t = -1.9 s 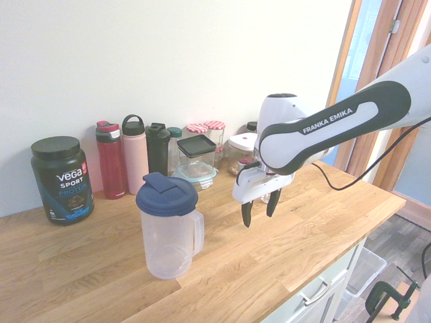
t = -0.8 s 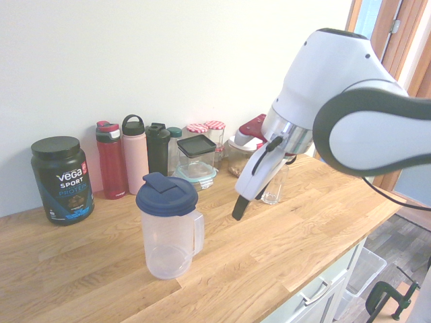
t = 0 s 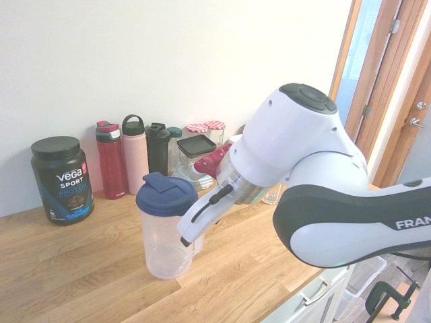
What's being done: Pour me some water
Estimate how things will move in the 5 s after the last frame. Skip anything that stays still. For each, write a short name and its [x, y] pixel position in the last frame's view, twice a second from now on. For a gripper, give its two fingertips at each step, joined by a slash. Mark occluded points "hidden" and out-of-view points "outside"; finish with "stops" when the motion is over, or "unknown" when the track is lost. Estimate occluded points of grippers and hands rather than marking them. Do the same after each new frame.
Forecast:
clear pitcher with blue lid: [169, 226] [169, 226] [164, 221] [168, 216] [213, 184] [281, 168] [295, 162] [305, 156] [315, 151] [319, 154] [322, 158]
robot gripper: [184, 245]/[208, 225] [178, 239]/[199, 224] [179, 233]/[190, 225] [185, 226]/[191, 221] [230, 192]/[236, 188] [299, 171]/[305, 168] [313, 160]/[317, 157] [323, 150]/[326, 147] [333, 139]/[335, 137] [334, 141]/[336, 138] [335, 143]/[337, 140]

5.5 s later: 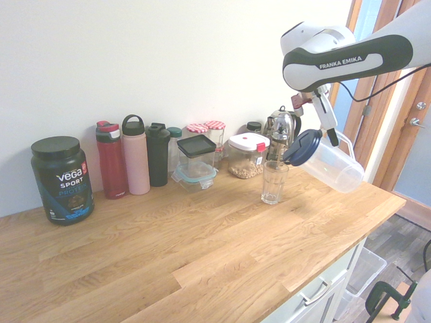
clear pitcher with blue lid: [325, 161] [327, 148] [329, 152] [308, 161] [284, 172] [260, 182] [239, 184] [218, 187] [194, 190] [178, 195] [171, 201]
robot gripper: [335, 145]/[337, 142] [343, 136]/[345, 133] [346, 143]/[349, 140] [326, 157]/[330, 154] [302, 172]/[308, 169] [278, 187]/[285, 183] [257, 191]/[265, 186] [236, 193]/[246, 187] [210, 197]/[220, 192] [190, 203]/[200, 199] [180, 211]/[191, 205]

